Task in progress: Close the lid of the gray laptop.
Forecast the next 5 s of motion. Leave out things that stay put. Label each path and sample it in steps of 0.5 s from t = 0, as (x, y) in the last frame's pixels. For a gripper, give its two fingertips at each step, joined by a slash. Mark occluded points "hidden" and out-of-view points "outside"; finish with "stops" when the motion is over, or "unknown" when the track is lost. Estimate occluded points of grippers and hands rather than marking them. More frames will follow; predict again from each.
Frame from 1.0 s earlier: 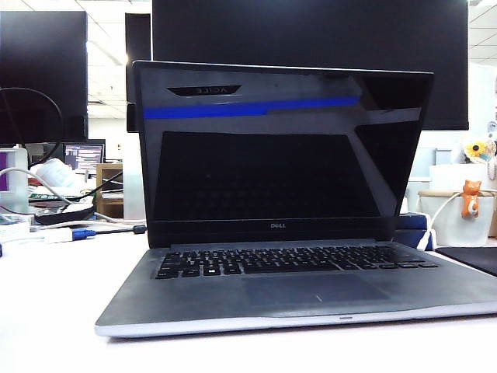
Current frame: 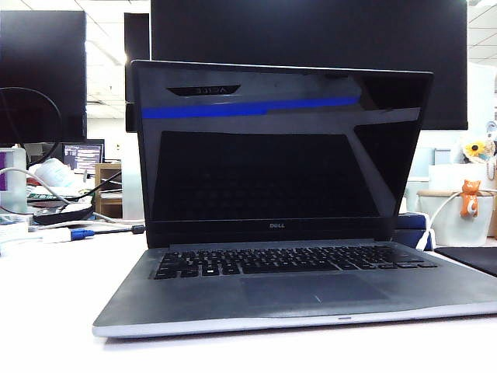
gray laptop: (289, 199) (289, 199) (289, 199) (289, 199) (289, 199) (289, 199) (290, 200) (293, 210) (297, 248) (297, 277) (297, 285)
robot's left gripper: outside outside outside outside outside (180, 33)/(182, 32) (191, 80)/(193, 80) (188, 107)/(190, 106) (184, 160)/(192, 153) (166, 229)/(173, 224) (166, 239)/(172, 236)

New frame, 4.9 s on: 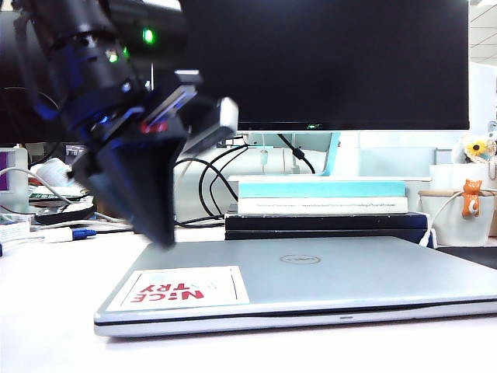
robot's left gripper: (163, 253)/(170, 251) (67, 8)/(74, 7) outside outside outside outside outside outside outside outside outside

